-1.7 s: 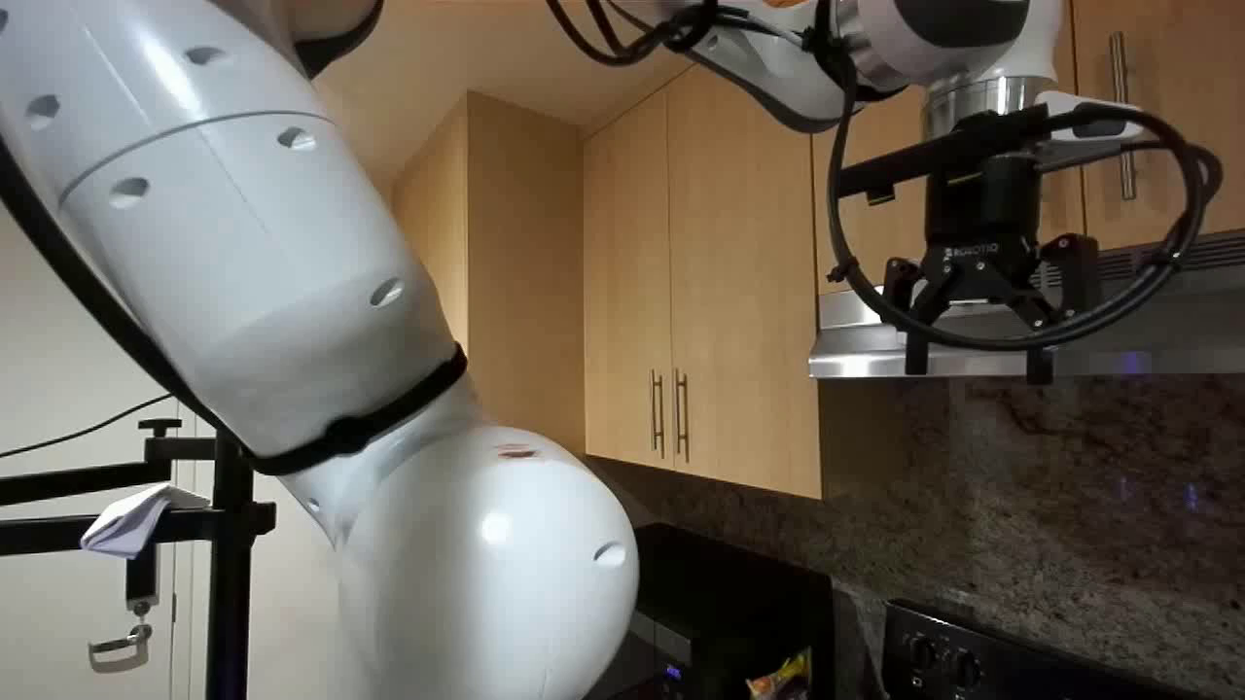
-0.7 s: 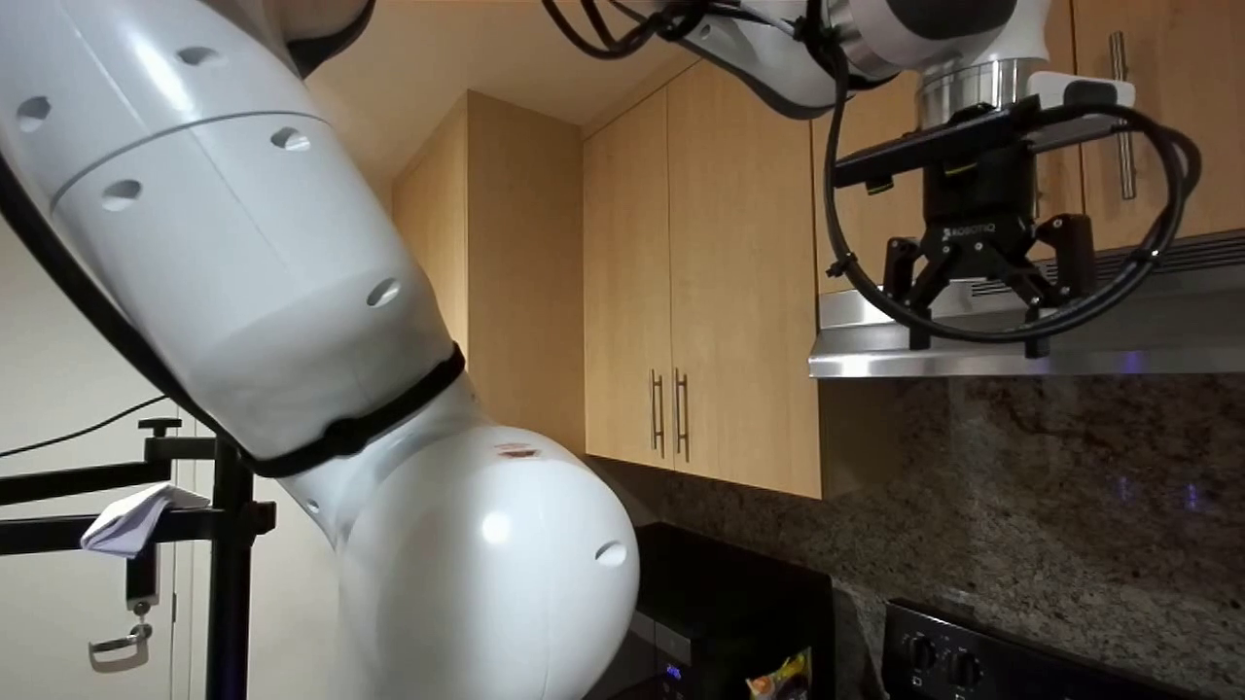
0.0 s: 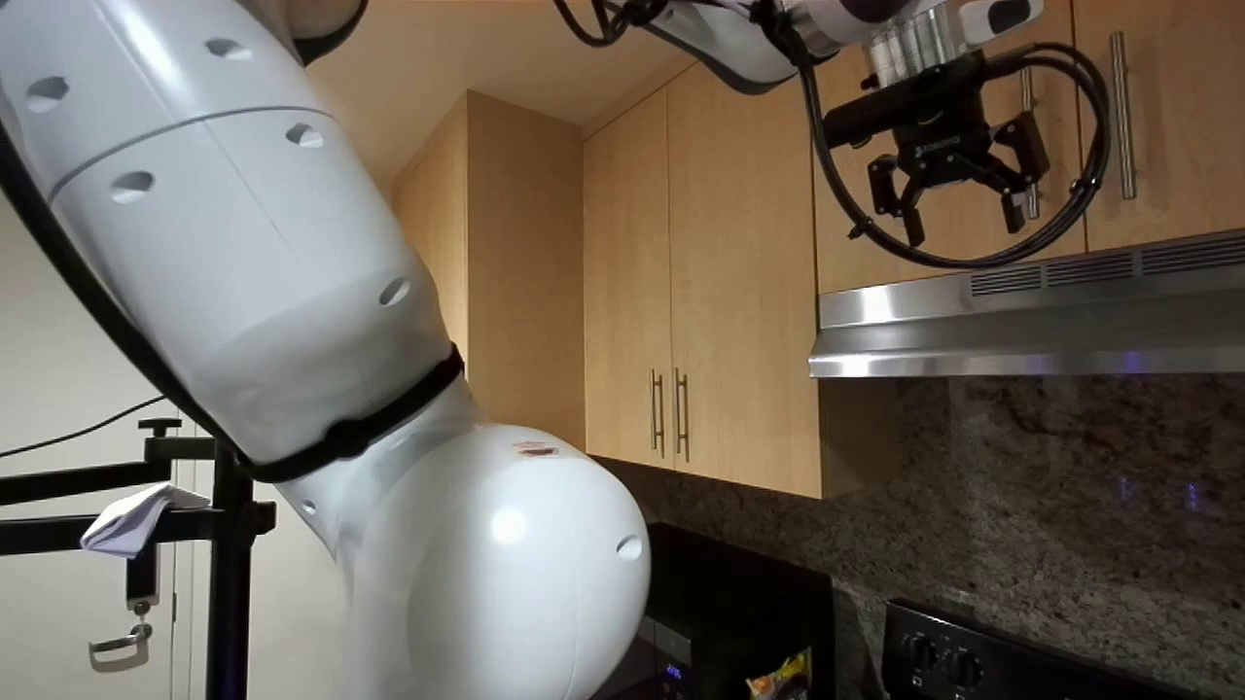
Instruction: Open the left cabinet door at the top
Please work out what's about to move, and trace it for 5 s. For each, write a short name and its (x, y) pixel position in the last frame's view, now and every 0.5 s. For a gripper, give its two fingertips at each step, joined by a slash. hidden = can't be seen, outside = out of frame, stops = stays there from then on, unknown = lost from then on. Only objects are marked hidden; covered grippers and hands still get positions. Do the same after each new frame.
gripper: (1012, 233)/(922, 246) (1012, 227)/(924, 238) (1051, 227)/(967, 228) (1055, 145)/(972, 154) (1057, 149)/(975, 157) (1060, 179)/(980, 182) (1056, 162)/(978, 166) (1027, 169)/(954, 176) (1023, 179)/(951, 185) (1014, 175)/(944, 179) (1007, 173)/(937, 177)

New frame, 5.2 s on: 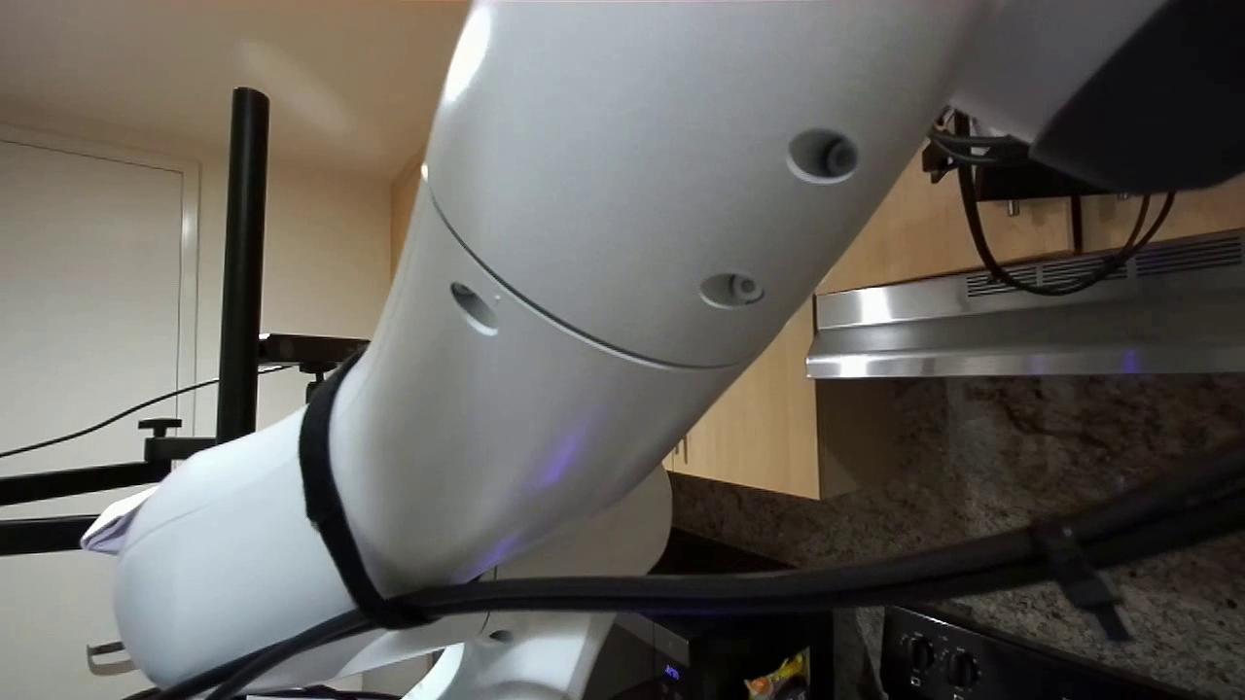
light wooden cabinet door with metal handle: (940, 113) (934, 112) (929, 111) (925, 111) (920, 111) (909, 110) (896, 109) (888, 109) (884, 109) stops
gripper: (1003, 172)/(933, 176) (991, 169)/(920, 176) (979, 168)/(908, 176) (965, 170)/(894, 180) (958, 170)/(887, 183) (945, 169)/(874, 184) (915, 166)/(844, 182) (905, 167)/(835, 185) (900, 167)/(830, 186) stops

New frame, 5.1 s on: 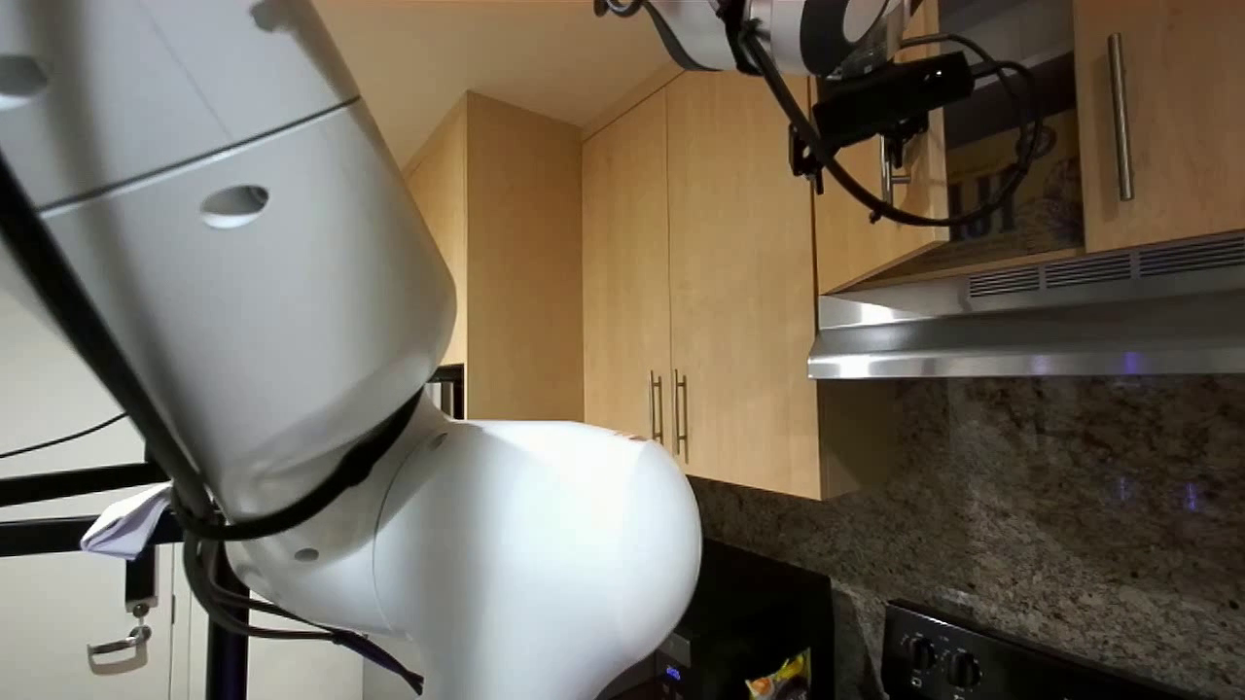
light wooden cabinet door with metal handle: (877, 109) (875, 109) (872, 109) (867, 109) (862, 109) (856, 109) (816, 111) (784, 114) stops
gripper: (891, 166)/(820, 190) (889, 166)/(819, 189) (881, 167)/(812, 192) (870, 168)/(802, 196) (863, 169)/(797, 199) (857, 169)/(791, 199) (785, 170)/(724, 199) (694, 188)/(641, 211) (687, 154)/(638, 185) (697, 69)/(651, 115) outside/(684, 38)

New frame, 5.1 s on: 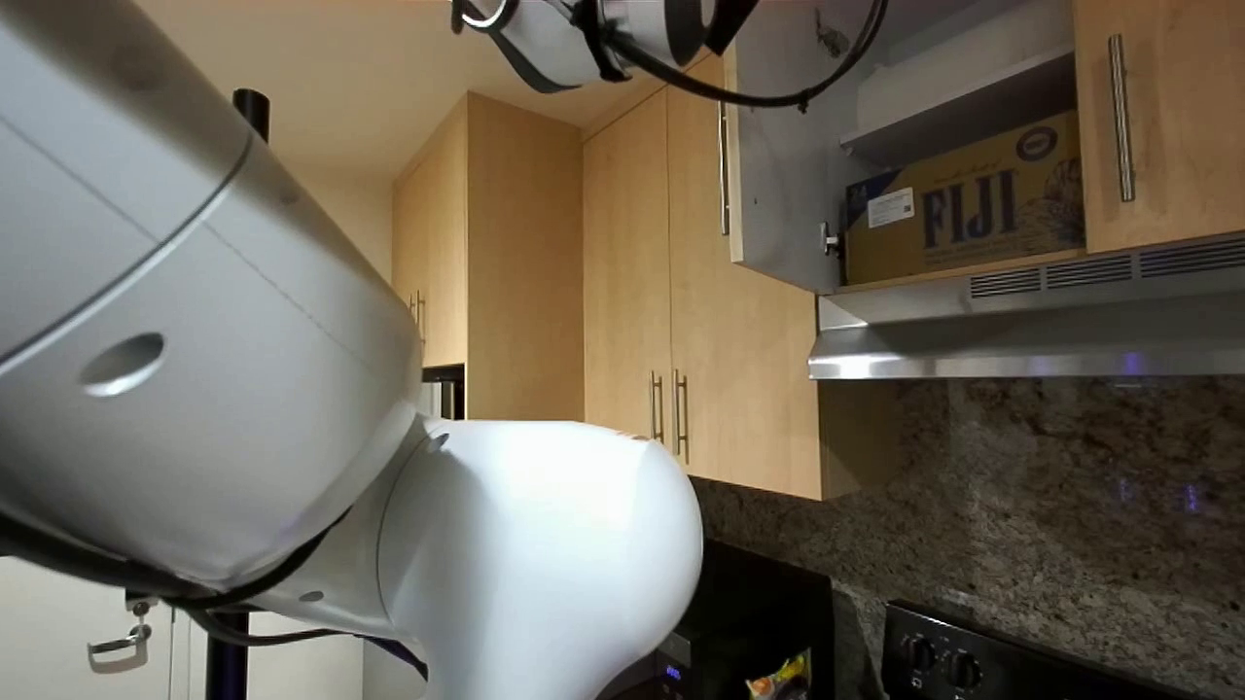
light wooden cabinet door with metal handle: (776, 115) (776, 115) (776, 115) (768, 118) (761, 120) (753, 123) stops
gripper: outside/(695, 23) outside (831, 20)/(773, 79) (821, 74)/(764, 124) (790, 103)/(735, 147) (745, 129)/(693, 167) (774, 126)/(719, 161) (902, 161)/(831, 192) (1034, 304)/(946, 329) (1089, 424)/(982, 441) (1055, 494)/(934, 494)

